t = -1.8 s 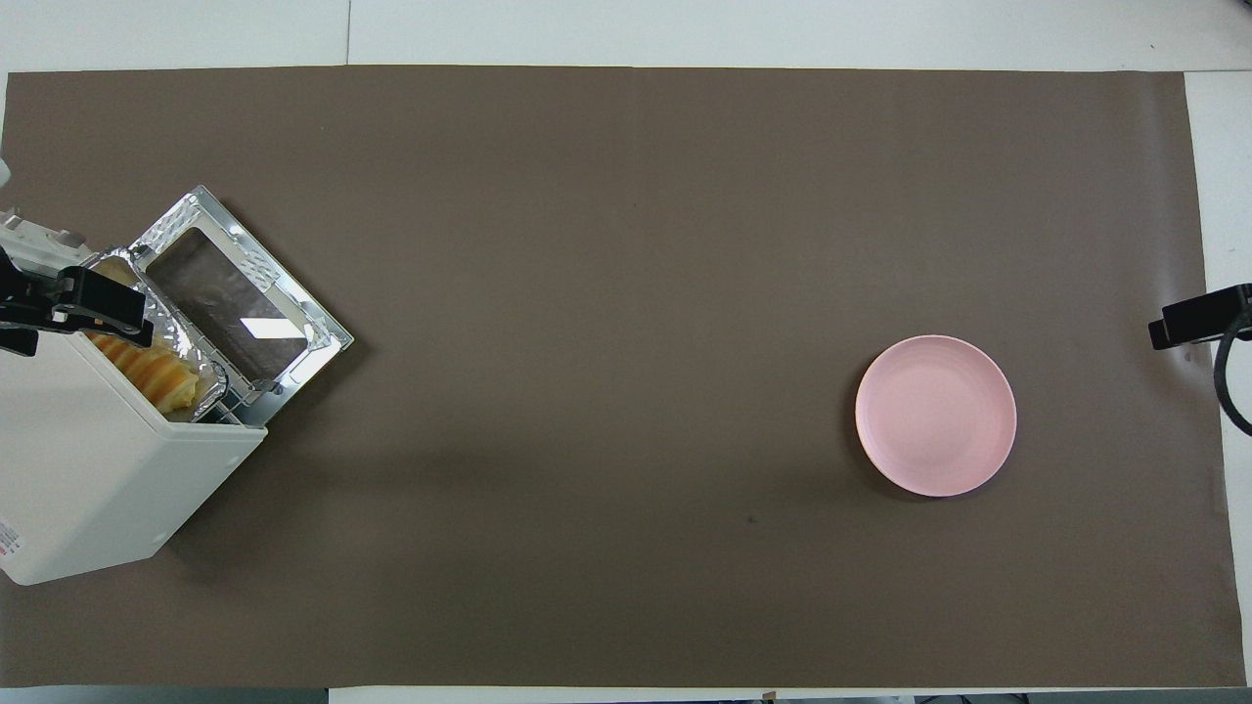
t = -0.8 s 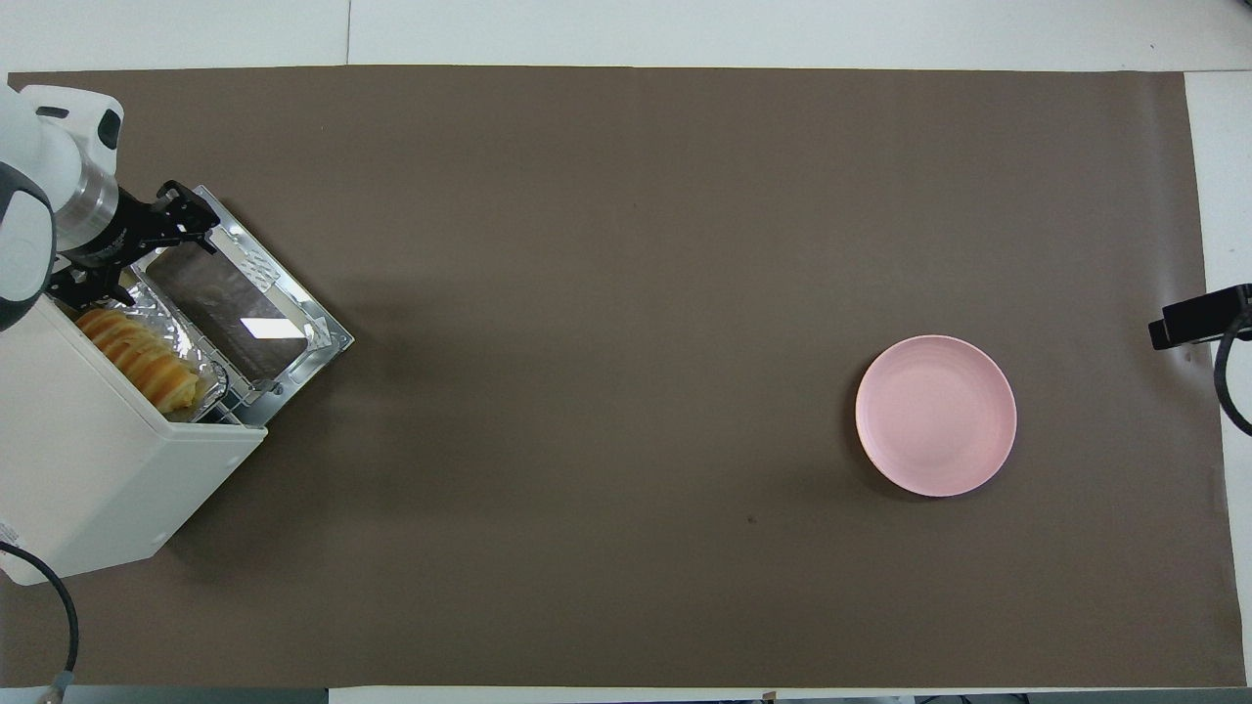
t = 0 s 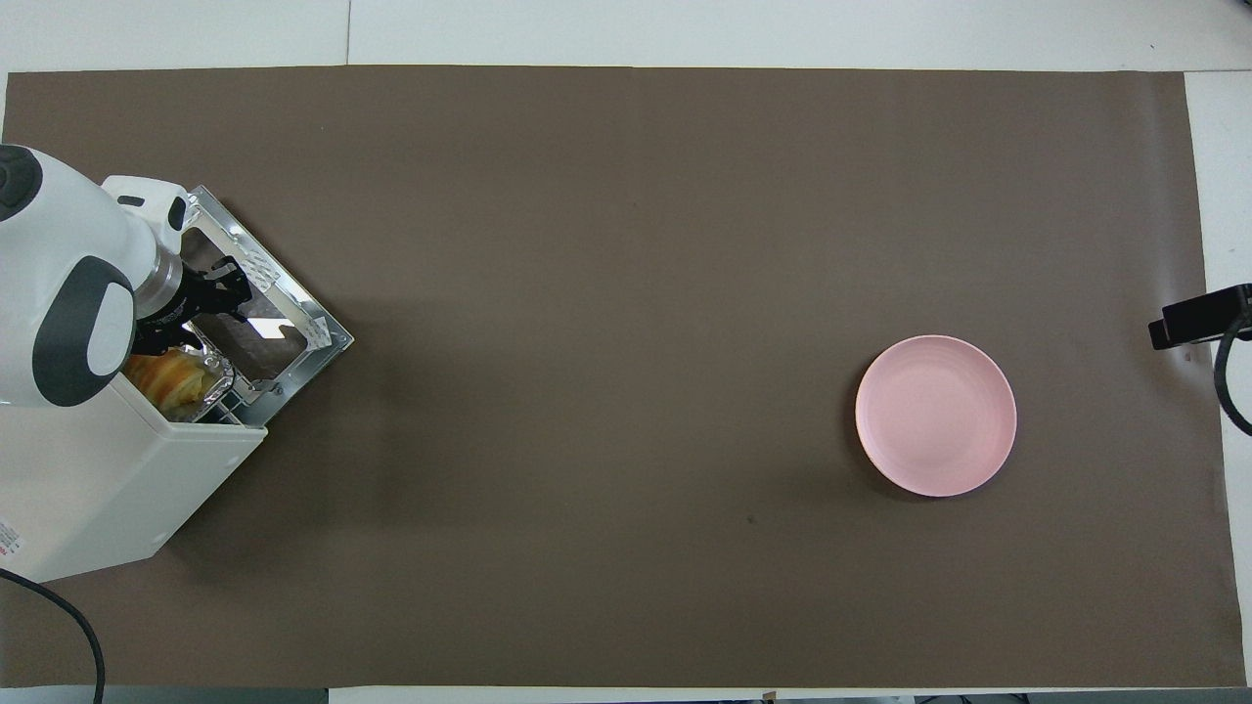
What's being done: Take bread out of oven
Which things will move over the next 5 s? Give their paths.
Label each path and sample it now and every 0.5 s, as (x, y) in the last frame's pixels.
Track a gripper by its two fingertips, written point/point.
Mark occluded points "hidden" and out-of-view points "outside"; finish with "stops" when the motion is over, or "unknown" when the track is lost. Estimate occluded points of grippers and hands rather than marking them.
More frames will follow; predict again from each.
foil tray: (143, 348) (179, 316) (353, 292) (529, 305) (566, 320) stops
golden bread roll: (145, 358) (184, 319) (357, 293) (528, 308) (563, 322) stops
robot's left gripper: (235, 309)/(193, 337) (210, 321)/(209, 321) (415, 241)/(414, 242) (596, 321)/(595, 321) (628, 331)/(620, 332) (578, 271)/(507, 287) (196, 266)/(92, 307) (123, 353)/(5, 378) (120, 388)/(2, 408) (133, 385)/(21, 399) (136, 387)/(25, 400)
robot's right gripper: outside/(1162, 334) outside/(1162, 334) outside/(1162, 334) outside/(1162, 334) outside/(1162, 334) outside/(1158, 350) outside/(1160, 368) (975, 327)/(873, 329) (784, 306)/(703, 296) (695, 298)/(622, 285) (679, 299)/(609, 289)

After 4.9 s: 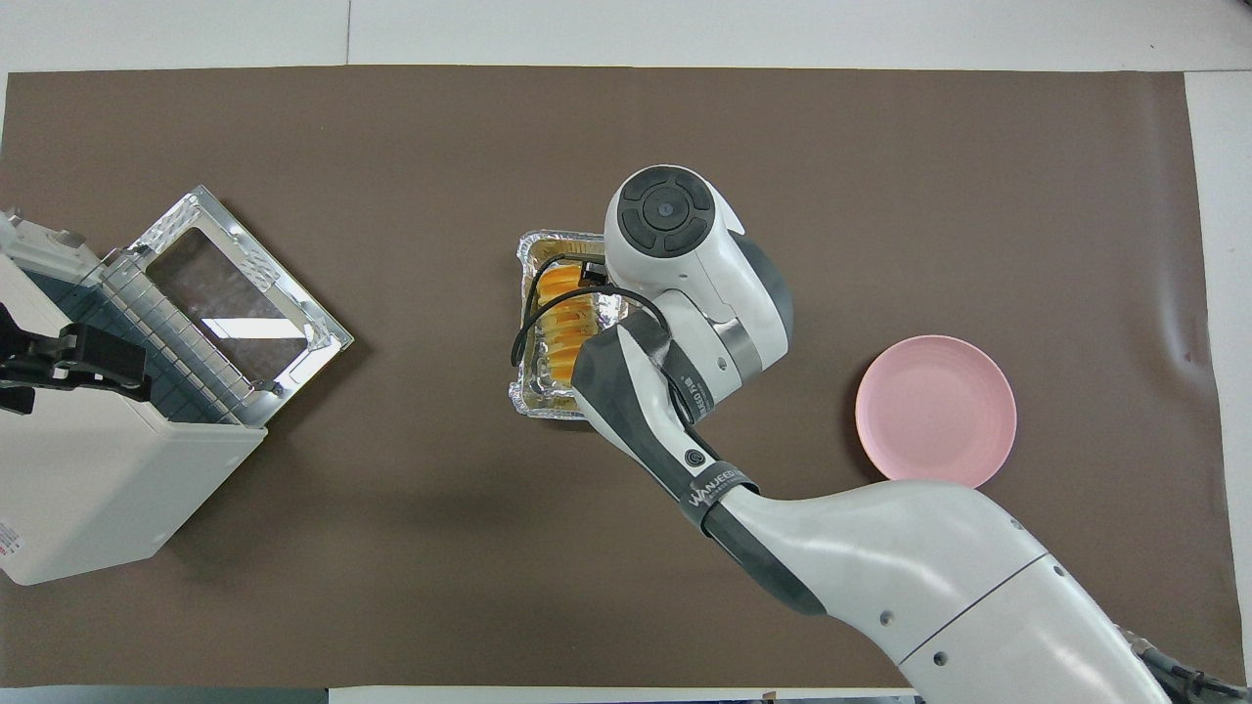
foil tray: (573, 325) (573, 325) (577, 325) (632, 282) (758, 223) (846, 199) (877, 199) (907, 199) stops
golden bread roll: (567, 327) (567, 327) (571, 327) (629, 287) (751, 230) (833, 205) (860, 205) (888, 205) stops
robot's right gripper: (679, 297)/(609, 287) (666, 319)/(603, 313) (635, 322)/(624, 321) (657, 303)/(656, 303) (819, 206)/(818, 205) (936, 184)/(934, 184) (944, 193)/(943, 193) (979, 204)/(928, 210) (951, 184)/(879, 195) (938, 199)/(870, 210) (917, 205)/(881, 211)

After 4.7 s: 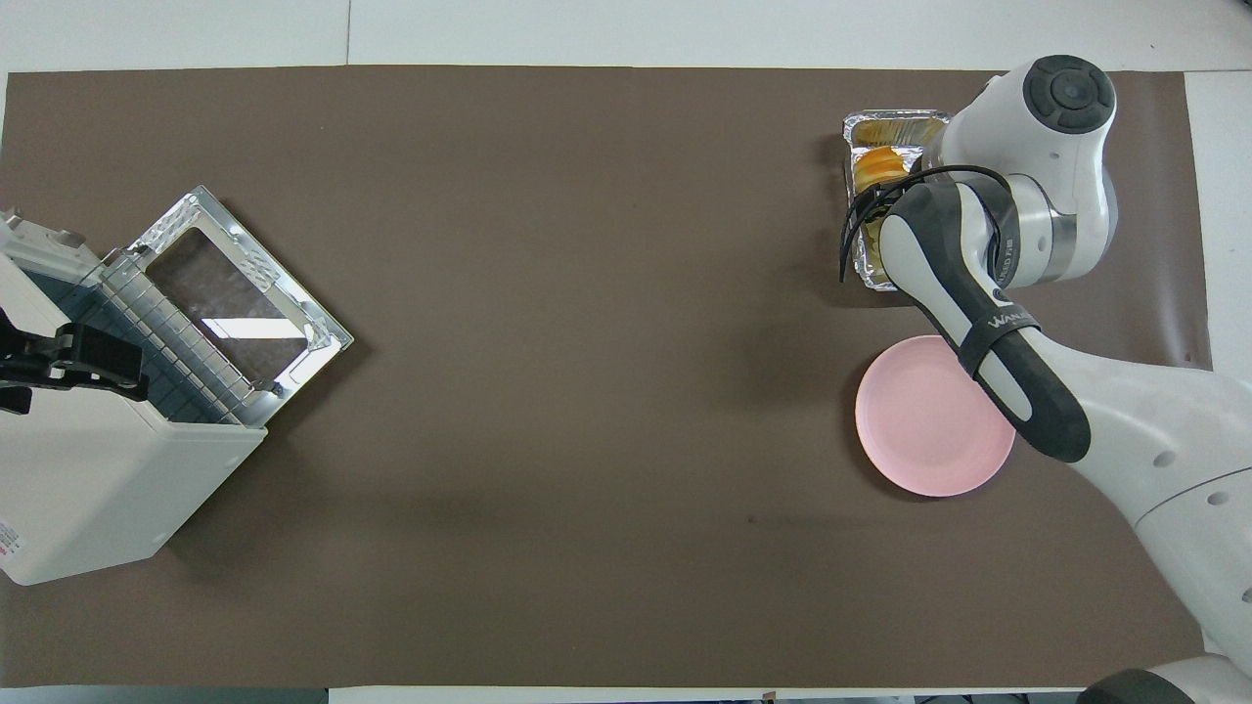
golden bread roll: (888, 205) (895, 204) (902, 206) (928, 233) (946, 326) (942, 378) (932, 397) (923, 416) stops
robot's right gripper: (932, 202)/(868, 213) (910, 206)/(894, 209) (912, 209)/(906, 210) (943, 221)/(936, 222) (957, 332)/(949, 333) (936, 422)/(930, 423) (931, 424)/(914, 426) (987, 413)/(912, 425) (1080, 364)/(987, 372) outside/(1145, 377) outside/(1187, 341)

